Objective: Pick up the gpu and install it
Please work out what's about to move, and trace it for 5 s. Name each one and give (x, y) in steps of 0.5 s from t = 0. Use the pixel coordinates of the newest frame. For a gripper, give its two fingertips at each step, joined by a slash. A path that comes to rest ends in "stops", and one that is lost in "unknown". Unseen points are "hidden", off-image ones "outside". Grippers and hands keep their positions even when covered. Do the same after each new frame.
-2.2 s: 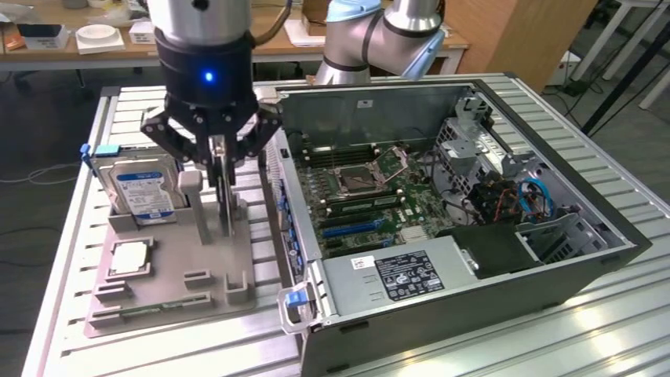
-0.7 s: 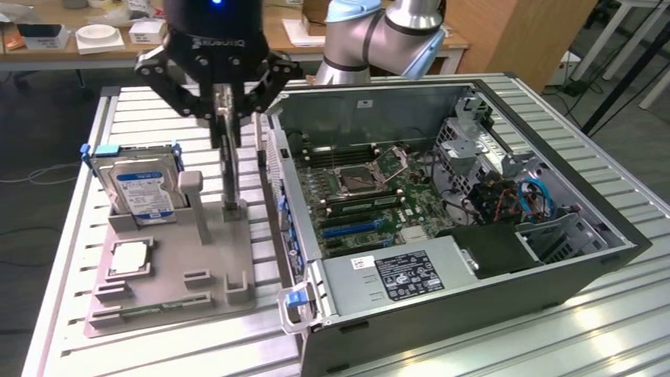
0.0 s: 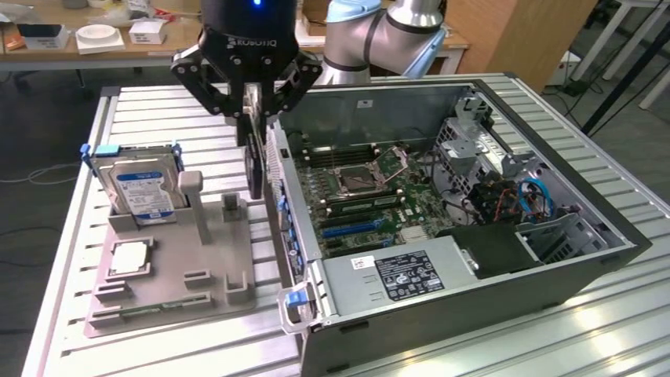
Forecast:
graphics card: (252, 140) (260, 140) (273, 139) (289, 137) (304, 136) (319, 135) (331, 133) (346, 132) (361, 131) (374, 130) (388, 129)
gripper: (259, 141)/(244, 142) (261, 141)/(246, 142) (275, 140)/(260, 141) (290, 138)/(276, 139) (305, 137)/(291, 138) (318, 136)/(305, 138) (332, 135)/(319, 136) (347, 134)/(334, 135) (363, 133)/(350, 134) (380, 132)/(368, 133) (396, 130)/(385, 132)

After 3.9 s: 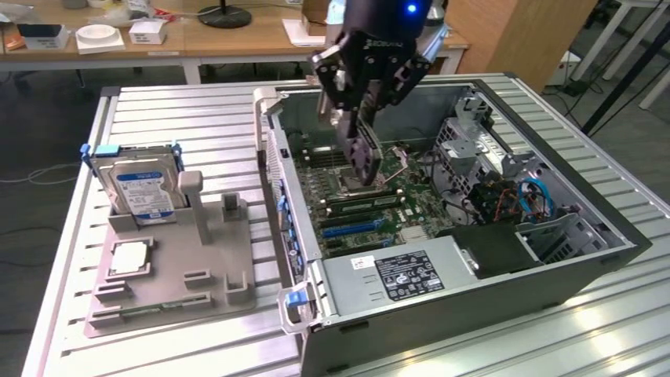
graphics card: (358, 131) (372, 130) (385, 129) (398, 128) (412, 127) stops
gripper: (359, 133)/(347, 134) (376, 132)/(364, 133) (393, 131)/(381, 132) (409, 130)/(398, 131) (423, 128)/(412, 130) stops

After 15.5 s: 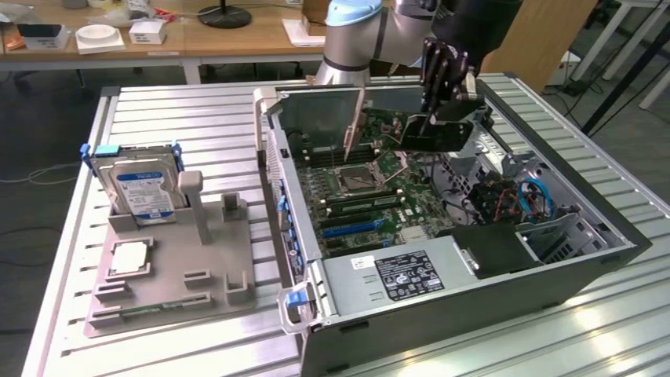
graphics card: (409, 129) (409, 130) (408, 131) (407, 134) (405, 140) (403, 145) (401, 150) (399, 153) (398, 155) (396, 158) (393, 163)
gripper: (423, 126)/(427, 135) (423, 127)/(427, 135) (423, 127)/(427, 135) (422, 130)/(426, 138) (420, 135)/(424, 143) (418, 140)/(422, 148) (416, 144)/(420, 152) (415, 146)/(420, 154) (414, 147)/(420, 155) (413, 150)/(418, 158) (408, 155)/(413, 164)

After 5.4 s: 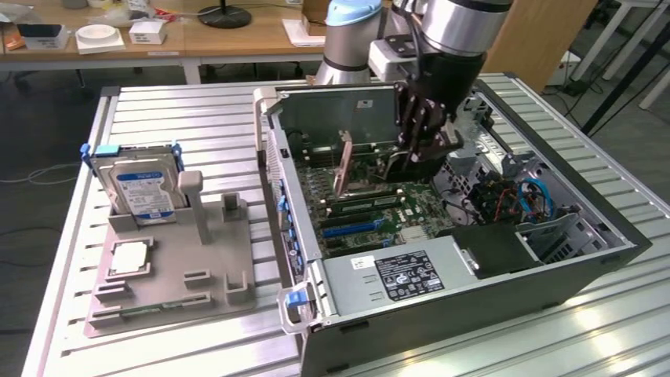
graphics card: (388, 168) (382, 173) (378, 178) (375, 181) (373, 184) (370, 188) (367, 192) (364, 196) (363, 199) stops
gripper: (404, 160)/(409, 168) (397, 166)/(402, 174) (393, 171)/(398, 179) (390, 175)/(394, 183) (386, 178)/(391, 187) (383, 182)/(387, 190) (380, 185)/(385, 193) (378, 188)/(382, 196) (375, 190)/(379, 198) stops

